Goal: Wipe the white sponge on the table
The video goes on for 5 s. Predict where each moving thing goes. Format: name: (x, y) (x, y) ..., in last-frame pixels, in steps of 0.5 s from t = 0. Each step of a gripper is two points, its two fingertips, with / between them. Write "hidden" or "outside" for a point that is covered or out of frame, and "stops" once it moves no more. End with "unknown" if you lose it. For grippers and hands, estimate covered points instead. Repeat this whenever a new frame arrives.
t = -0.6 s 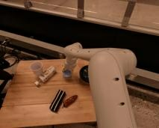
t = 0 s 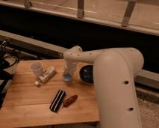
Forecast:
blue and white sponge: (67, 77) (67, 78) (66, 78) (66, 78) (66, 78) (65, 78) (65, 78) stops
robot's right gripper: (68, 76)/(69, 76) (69, 72)/(70, 72) (72, 70)/(73, 70) (67, 65)/(68, 66) (65, 69)/(66, 69) (64, 71)/(65, 71) (63, 74)/(64, 74) (64, 75)/(65, 75) (64, 76)/(65, 76) (64, 75)/(65, 75) (69, 70)/(70, 70)

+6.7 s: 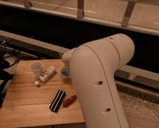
blue and white sponge: (65, 75) (64, 75) (62, 76) (63, 73) (64, 70) (66, 67) (65, 67) (64, 69) (62, 72) (60, 74) (59, 75)
robot's right gripper: (66, 73)/(67, 73) (65, 73)/(66, 74) (63, 74)/(63, 74) (63, 72)/(64, 73) (69, 67)/(70, 68) (69, 64)/(70, 65) (66, 67)/(66, 67) (63, 69)/(64, 69) (63, 70)/(64, 71) (62, 72)/(63, 73) (60, 74)/(61, 74)

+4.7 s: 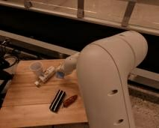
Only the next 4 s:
blue and white sponge: (60, 74) (58, 75) (56, 76) (57, 75) (66, 72) (68, 70) (65, 68) (62, 66) (61, 66)
robot's right gripper: (62, 73)/(63, 73) (60, 74)/(61, 74) (58, 74)/(59, 75) (58, 74)/(59, 74) (68, 70)/(69, 71) (72, 68)/(73, 69) (67, 67)/(68, 67) (64, 65)/(64, 65) (61, 64)/(64, 66)

